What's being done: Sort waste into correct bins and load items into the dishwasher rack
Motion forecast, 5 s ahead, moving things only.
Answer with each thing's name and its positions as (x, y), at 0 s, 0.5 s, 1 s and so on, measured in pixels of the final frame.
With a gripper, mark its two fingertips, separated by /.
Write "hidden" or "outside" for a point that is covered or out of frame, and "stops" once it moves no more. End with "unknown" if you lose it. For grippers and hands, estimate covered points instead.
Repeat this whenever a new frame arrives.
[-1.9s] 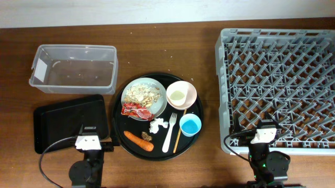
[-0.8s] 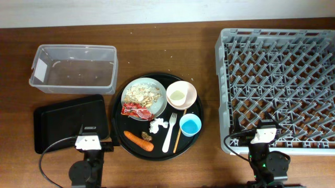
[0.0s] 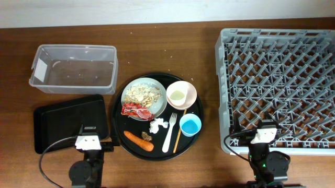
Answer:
red snack wrapper: (137, 111) (137, 111) (138, 111) (113, 79) (97, 67) (95, 79) (95, 79) (94, 79) (93, 78) stops
crumpled white tissue: (158, 125) (158, 125) (158, 125) (158, 125) (158, 125) (158, 125) (134, 99) (93, 65) (82, 78) (75, 86) (75, 86)
robot's left gripper: (84, 120)/(113, 119) (89, 118)/(117, 119) (114, 114)/(135, 111) (129, 111)/(129, 111) (74, 73)/(90, 68) (140, 116)/(159, 120) (154, 118)/(154, 118) (81, 75)/(99, 70) (150, 84)/(165, 89) (155, 82)/(174, 86) (168, 90)/(168, 90)
robot's right gripper: (236, 114)/(265, 112) (234, 115)/(262, 113) (230, 118)/(257, 117) stops

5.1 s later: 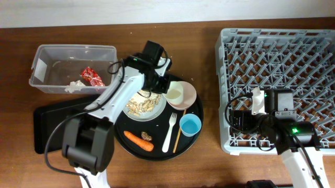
cream cup: (174, 93) (195, 84) (207, 87) (244, 88) (279, 107) (300, 118) (300, 118) hidden hidden (300, 118) (300, 118)
blue cup: (190, 125) (190, 125) (190, 125) (190, 125) (190, 125) (190, 125) (186, 114) (193, 97) (240, 88) (292, 82) (280, 93)
robot's left gripper: (166, 90)/(166, 90) (181, 79)/(181, 79) (188, 83)/(188, 83) (132, 84)/(150, 86) (129, 83)/(148, 85) (162, 108)/(179, 114) (178, 123)/(178, 123) (186, 89)/(186, 89) (177, 93)/(187, 92) (140, 101)/(162, 99) (138, 101)/(162, 99)
robot's right gripper: (230, 118)/(257, 118) (202, 105)/(215, 90) (202, 101)/(208, 87) (272, 93)/(286, 98) (293, 108)/(310, 128) (242, 101)/(266, 106) (243, 102)/(268, 106) (206, 108)/(210, 93) (203, 103)/(205, 93) (289, 86)/(304, 92) (260, 77)/(286, 86)

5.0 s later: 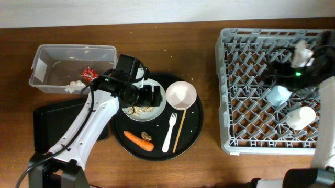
pink bowl: (181, 95) (181, 95) hidden (317, 59) (312, 60) (305, 61) (300, 62) stops
grey plate: (144, 99) (144, 99) (144, 99) (144, 99) (144, 99) (143, 100) (141, 100) (138, 103) (137, 104) (122, 107) (91, 119)
rice and food scraps: (142, 100) (143, 100) (143, 100) (143, 100) (143, 100) (142, 100) (140, 100) (136, 102) (134, 103) (118, 105) (89, 122)
wooden chopstick: (180, 124) (180, 124) (180, 124) (180, 124) (180, 124) (180, 124) (180, 123) (180, 119) (180, 115) stops
white plastic fork: (169, 133) (169, 133) (169, 133) (169, 133) (169, 133) (169, 133) (169, 132) (172, 130) (174, 127) stops
orange carrot: (139, 142) (139, 142) (139, 142) (139, 142) (139, 142) (139, 142) (140, 142) (145, 145) (149, 147) stops
brown food lump: (147, 136) (147, 136) (147, 136) (147, 136) (147, 136) (147, 136) (147, 137) (151, 138) (154, 139) stops
robot's left gripper: (138, 101)/(162, 99) (104, 112)/(129, 105) (104, 112)/(129, 105) (105, 111)/(130, 105) (105, 110)/(130, 104) (132, 96)/(157, 95) (156, 108)/(174, 111) (159, 111)/(163, 112) (159, 108)/(159, 108) (151, 108)/(151, 108) (107, 107)/(107, 107)
robot's right gripper: (260, 77)/(286, 86) (192, 92)/(202, 91) (250, 47)/(250, 47) outside (276, 70)/(302, 74) (230, 85)/(259, 89) (238, 116)/(267, 123) stops

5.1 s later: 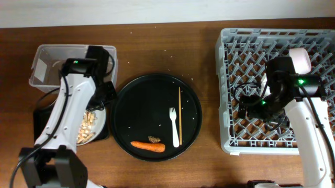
grey plate: (84, 122) (81, 116) (80, 110) (88, 104) (116, 103) (163, 109) (163, 109) (198, 85) (249, 53) (248, 64) (248, 64)
robot's left gripper: (105, 107)/(105, 107) (94, 104)/(94, 104) (78, 98)/(78, 98) (77, 97)/(77, 97) (135, 95)/(135, 95) (170, 110)/(184, 114) (77, 105)/(102, 96) stops
robot's right gripper: (239, 115)/(268, 121) (240, 116)/(268, 122) (240, 116)/(268, 122) (240, 116)/(268, 122) (240, 116)/(268, 122) (240, 116)/(268, 123) (184, 112)/(207, 108) (187, 111)/(187, 111) (304, 60)/(304, 60) (246, 64)/(277, 70) (178, 124)/(191, 122)

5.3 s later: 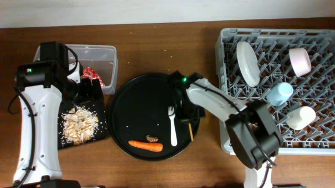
wooden chopstick: (188, 113) (236, 103) (232, 108) stops
white plastic fork: (173, 126) (173, 126) (173, 126) (173, 131) (168, 138) (165, 140) (168, 139) (174, 133) (232, 112) hidden hidden
orange carrot: (146, 146) (146, 146) (146, 146) (144, 144) (140, 138) (135, 136) (138, 140) (142, 145) stops
brown food lump: (152, 139) (152, 139) (152, 139) (151, 138) (148, 134) (144, 133) (145, 135) (149, 138) stops
round black tray: (154, 117) (154, 117) (154, 117) (158, 116) (161, 116) (157, 116) (157, 116) stops
robot's left gripper: (76, 106)/(103, 97) (76, 107)/(103, 97) (76, 107)/(103, 97) (76, 107)/(103, 97) (76, 107)/(103, 98) (76, 107)/(103, 98) (76, 107)/(103, 98) (76, 107)/(103, 98) (76, 107)/(103, 98) (76, 107)/(103, 98) (108, 119)/(134, 109)
robot's right gripper: (188, 123)/(189, 123) (234, 112)/(239, 113) (168, 110)/(182, 107) (175, 118)/(183, 117) (181, 117)/(183, 117) (162, 135)/(176, 140) (168, 130)/(178, 133) (177, 126)/(180, 126) (236, 94)/(239, 94) (233, 98)/(245, 97) (265, 101)/(278, 106)

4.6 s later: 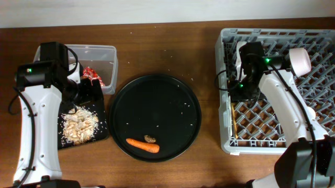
orange carrot: (143, 146) (143, 146) (143, 146) (143, 142) (143, 137) (142, 137) (140, 138) (93, 124) (66, 137) (66, 140) (65, 140)
robot's left gripper: (76, 107)/(103, 98) (126, 136)/(150, 123) (139, 154)/(158, 142) (138, 138)/(147, 133) (141, 135)/(145, 133) (136, 129)/(155, 121) (132, 136)/(142, 131) (99, 113)/(102, 110) (59, 137)/(62, 133) (73, 125)/(84, 110) (143, 135)/(160, 134)
robot's right gripper: (232, 99)/(246, 98) (264, 102)/(277, 106) stops

